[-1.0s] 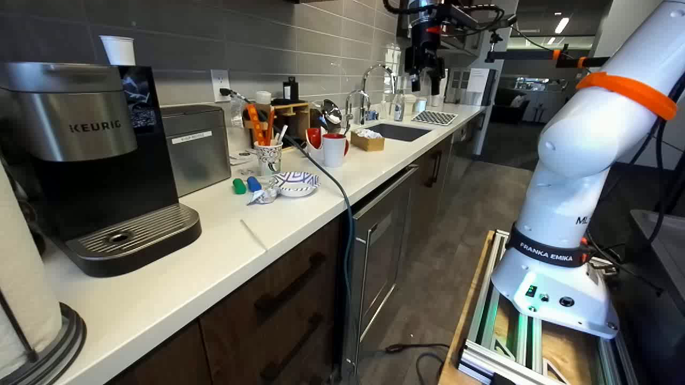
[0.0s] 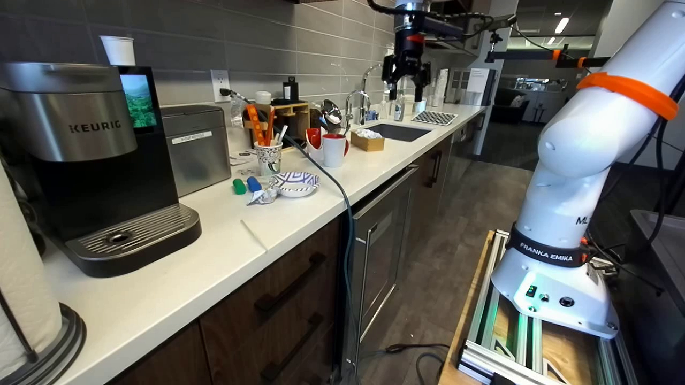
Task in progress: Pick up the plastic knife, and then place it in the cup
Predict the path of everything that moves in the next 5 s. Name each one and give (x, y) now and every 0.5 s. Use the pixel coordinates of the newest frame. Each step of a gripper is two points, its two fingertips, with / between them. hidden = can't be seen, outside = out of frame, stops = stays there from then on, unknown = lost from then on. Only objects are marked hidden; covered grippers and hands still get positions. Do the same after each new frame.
gripper: (418, 101)/(395, 100) (382, 132)/(352, 131) (373, 173)/(340, 182) (365, 172)/(333, 180) (320, 181)/(289, 197) (279, 197)/(243, 214) (266, 203)/(230, 217) (269, 202)/(233, 214) (268, 210)/(233, 221) (260, 215)/(229, 223) (250, 219)/(239, 222)

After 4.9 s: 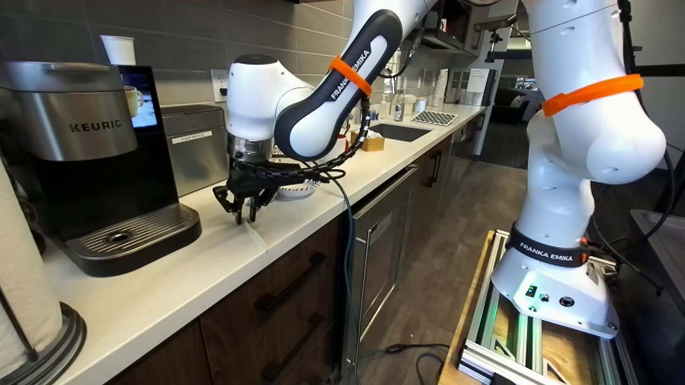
white plastic knife: (254, 235) (247, 233) (233, 138) (251, 117) (265, 120) (270, 138) (271, 148) stops
gripper: (251, 219)/(238, 222) (235, 222)/(233, 222) (220, 124)/(218, 124) (247, 90)/(245, 90) (247, 61)/(245, 61) (262, 75)/(261, 75) (268, 86)/(266, 86) (272, 93)/(271, 93) (275, 98)/(274, 98) (283, 101)/(268, 99) (277, 91)/(246, 86)

